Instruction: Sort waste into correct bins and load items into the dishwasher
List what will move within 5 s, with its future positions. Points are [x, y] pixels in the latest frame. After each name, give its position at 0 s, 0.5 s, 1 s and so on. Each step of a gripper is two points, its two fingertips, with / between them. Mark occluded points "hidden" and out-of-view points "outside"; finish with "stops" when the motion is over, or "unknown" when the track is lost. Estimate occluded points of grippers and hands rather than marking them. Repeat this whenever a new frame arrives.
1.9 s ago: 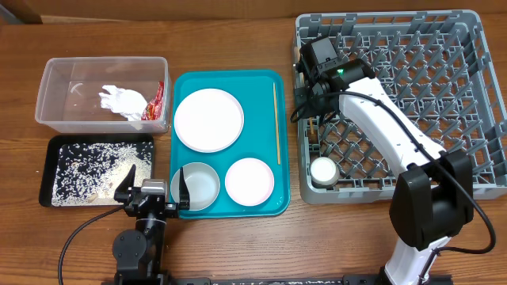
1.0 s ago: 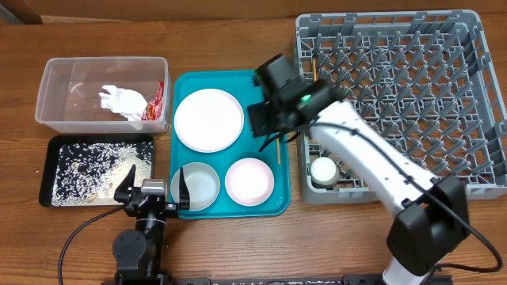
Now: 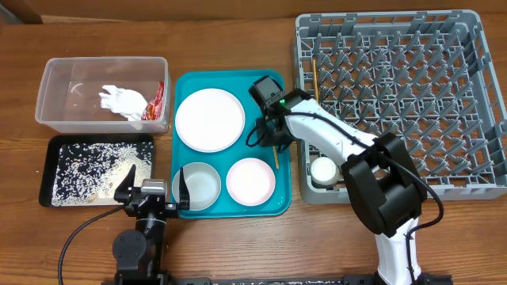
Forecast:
wooden chopstick: [273, 128] [307, 49] [316, 99] stops
pink bowl: [250, 181] [250, 181] [250, 181] [250, 181] [250, 181] [268, 153] [298, 105] [351, 92] [360, 88] [357, 86] [354, 88]
robot's right gripper: [274, 137]/[274, 137] [310, 76]/[310, 76] [313, 114]/[324, 113] [263, 142]/[293, 130] [270, 177]/[286, 173] [279, 183]/[279, 183] [338, 106]/[338, 106] [383, 97]/[383, 97] [378, 107]/[378, 107] [369, 108]/[369, 108] [374, 99]/[374, 99]

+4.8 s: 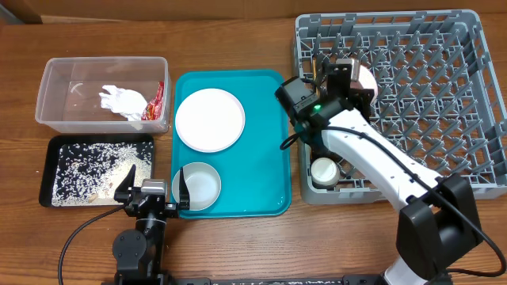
pink bowl: [356, 85] [351, 93] [350, 91] [349, 91] [341, 93] [347, 88] [338, 98] [326, 113] [322, 120] stops
grey bowl: [196, 186] [196, 186] [196, 186] [196, 186] [196, 186] [196, 186] [196, 186] [196, 186] [196, 186] [207, 185] [255, 147]
robot's right gripper: [374, 95]/[374, 95] [368, 103]/[368, 103] [365, 105]/[366, 105] [370, 100]/[370, 100] [355, 104]/[355, 104] [369, 93]/[370, 93] [358, 104]/[360, 103] [309, 124]/[324, 122] [227, 142]/[247, 139] [227, 188]/[229, 187] [273, 151]/[273, 151]

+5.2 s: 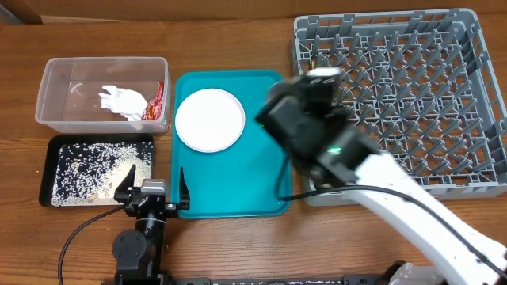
grey bowl: [290, 103] [328, 99] [366, 95] [404, 91] [394, 93] [383, 93] [374, 89] [370, 89] [368, 99] [356, 109] [347, 118]
robot's right gripper: [333, 105]/[333, 105] [406, 89]/[406, 89] [400, 98]/[400, 98] [423, 98]/[423, 98] [407, 100]/[407, 100] [400, 100]/[400, 100] [393, 91]/[393, 91] [389, 97]/[389, 97] [384, 104]/[386, 104] [364, 118]/[378, 117] [334, 103]/[356, 104]

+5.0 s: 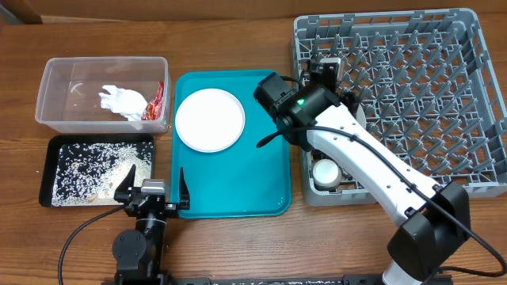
pale pink plate: [210, 120] [207, 118] [204, 115] [206, 118] [212, 119] [217, 115] [235, 101] [331, 75] [417, 55] [406, 75] [394, 94]
robot's right gripper: [337, 102]/[359, 103] [231, 122]/[256, 118] [235, 142]/[253, 144] [248, 141]/[256, 143] [234, 117]/[256, 121] [251, 137]/[251, 137] [278, 107]/[278, 107] [405, 46]/[405, 46] [446, 72]/[447, 72] [424, 94]/[424, 94] [402, 95]/[443, 96]

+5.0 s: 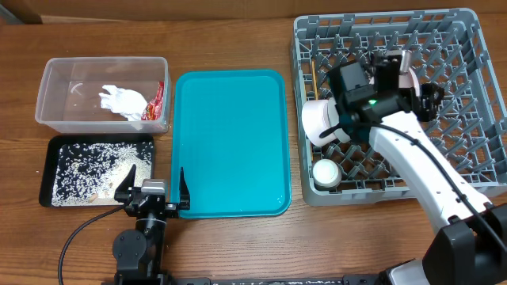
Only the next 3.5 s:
robot's right gripper: [400, 95]/[441, 96] [296, 111]/[349, 101] [280, 158]/[326, 137] [409, 148]/[466, 150] [360, 162]/[399, 156] [347, 168]/[382, 159] stops

